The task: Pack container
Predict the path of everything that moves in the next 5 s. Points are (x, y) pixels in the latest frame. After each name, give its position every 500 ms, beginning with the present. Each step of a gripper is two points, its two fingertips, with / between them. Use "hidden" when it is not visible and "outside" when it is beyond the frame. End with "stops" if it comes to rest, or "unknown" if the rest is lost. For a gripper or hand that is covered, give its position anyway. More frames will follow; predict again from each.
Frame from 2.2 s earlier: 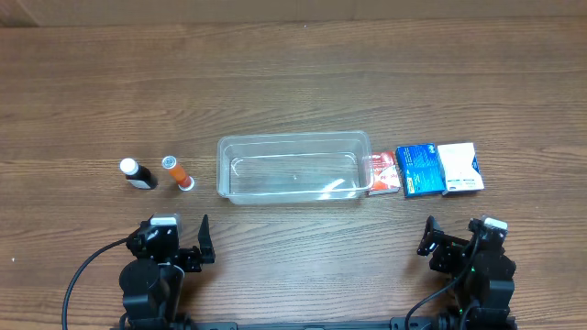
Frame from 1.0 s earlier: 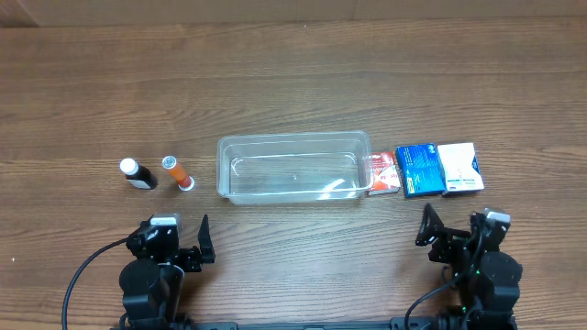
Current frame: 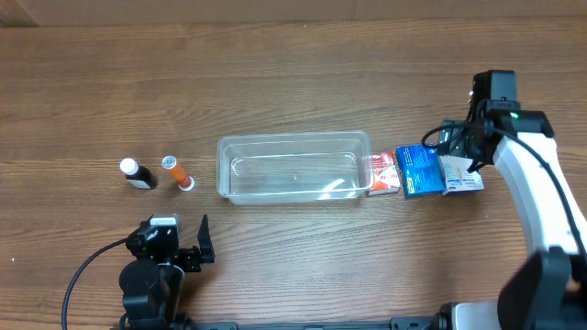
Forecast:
white medicine box: (460, 168) (460, 168) (462, 168) (465, 152) (428, 149) (365, 162) (340, 168) stops
blue medicine box: (420, 170) (420, 170) (420, 170) (420, 170) (419, 170) (419, 170) (419, 170) (419, 170) (419, 170) (424, 176) (394, 161)
robot's right gripper: (449, 144)/(498, 152) (444, 161)/(486, 167) (442, 166)/(481, 173) (454, 174)/(481, 183) (346, 139)/(374, 139) (331, 161)/(357, 163) (338, 143)/(383, 145) (424, 142)/(469, 152) (400, 175)/(440, 177) (404, 167)/(438, 171) (412, 142)/(443, 146)

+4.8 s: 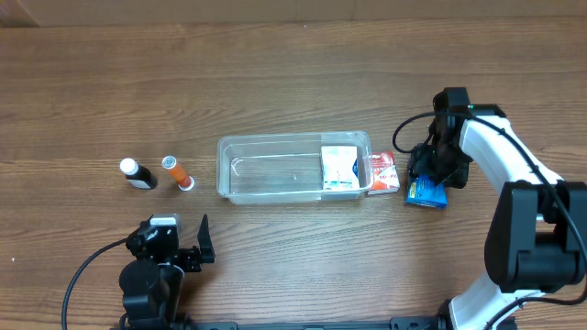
white medicine box: (340, 168) (340, 168) (340, 162) (340, 162) (337, 162) (332, 162) (318, 163) (316, 163) (316, 163) (316, 163) hidden
blue medicine box: (427, 182) (343, 131) (306, 159) (300, 159) (296, 161) (293, 163) (280, 165) stops
red medicine box: (382, 173) (382, 173) (382, 173) (382, 173) (382, 173) (381, 173) (381, 173) (381, 173) (395, 172) (293, 135) (253, 148)
clear plastic container: (294, 167) (294, 167) (294, 161) (294, 161) (291, 161) (287, 161) (273, 162) stops
robot's right gripper: (414, 177)/(441, 183) (331, 135)/(362, 133) (295, 158)/(322, 159) (287, 160)/(314, 159) (297, 141)/(341, 137) (390, 143)/(428, 155) (354, 160)/(394, 164) (364, 170)/(405, 172) (380, 174)/(409, 178) (281, 141)/(312, 138) (239, 149)/(267, 143)

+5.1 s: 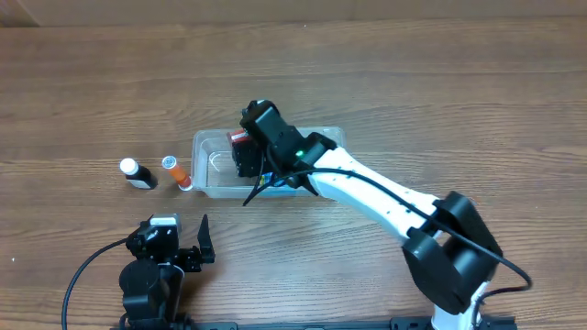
white medicine box: hidden (316, 163) (316, 163) (340, 157) hidden hidden hidden (349, 154) stops
blue medicine box: (277, 165) (277, 165) (277, 166) (305, 162) (314, 159) stops
red medicine box: (245, 150) (238, 159) (239, 169) (262, 165) (271, 163) stops
clear plastic container: (270, 162) (270, 163) (269, 164) (296, 158) (305, 156) stops
robot's left gripper: (157, 219)/(205, 217) (157, 219)/(205, 217) (157, 219)/(205, 217) (157, 219)/(205, 217) (157, 219)/(205, 217) (157, 219)/(205, 217) (157, 219)/(205, 217) (157, 219)/(205, 217) (155, 202)/(205, 203) (135, 134)/(188, 129) (107, 149)/(155, 126)
robot's right gripper: (236, 156)/(264, 149) (230, 169)/(258, 164) (228, 175)/(256, 172) (249, 160)/(282, 162) (268, 140)/(280, 140) (252, 167)/(257, 166) (273, 156)/(278, 155) (275, 108)/(307, 104) (412, 71)/(460, 95) (418, 79)/(467, 104) (418, 79)/(467, 104)

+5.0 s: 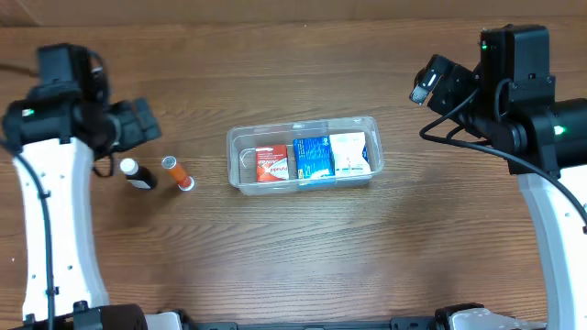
dark bottle with white cap: (138, 174) (137, 171) (135, 169) (133, 166) (230, 118) (263, 153) (249, 151) stops
robot's left gripper: (107, 149)/(155, 126) (101, 175)/(133, 151) (129, 175)/(144, 165) (124, 164)/(134, 158) (236, 111)/(248, 110) (257, 140)/(268, 141) (244, 143)/(255, 144) (249, 145)/(258, 146) (224, 140)/(255, 139) (140, 166)/(178, 153) (169, 178)/(181, 174)

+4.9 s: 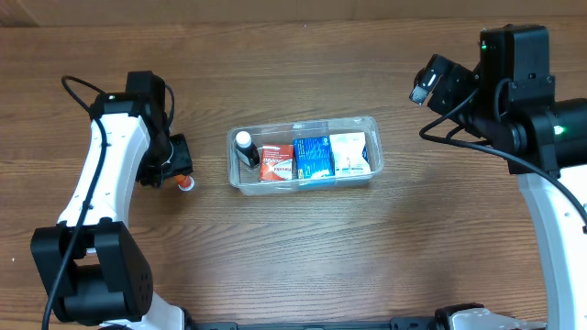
orange tube: (178, 173) (170, 170) (241, 138) hidden hidden (243, 170) stops
robot's left gripper: (165, 180)/(185, 174) (162, 168)/(172, 164) (228, 144)/(240, 144) (236, 171)/(246, 171) (234, 172)/(253, 171) (172, 144)/(200, 137) (91, 167)/(147, 139) stops
robot's right gripper: (418, 79)/(467, 104) (418, 79)/(466, 104) (418, 79)/(467, 104) (418, 79)/(467, 104) (418, 79)/(467, 104) (418, 79)/(467, 104) (418, 79)/(467, 104) (418, 79)/(467, 104) (445, 144)/(503, 150) (419, 209)/(466, 212) (412, 212)/(457, 214)

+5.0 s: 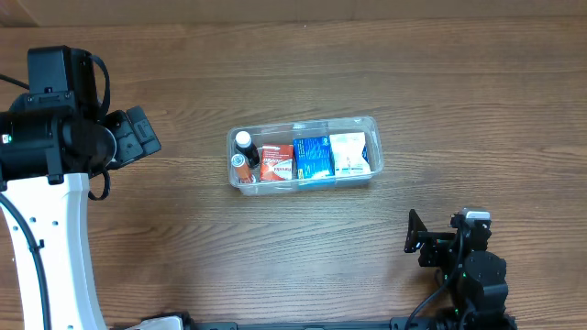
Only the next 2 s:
robot's left gripper: (91, 167)/(146, 139) (79, 147)/(136, 119) (145, 198)/(197, 198) (171, 212)/(217, 217) (171, 212)/(217, 217)

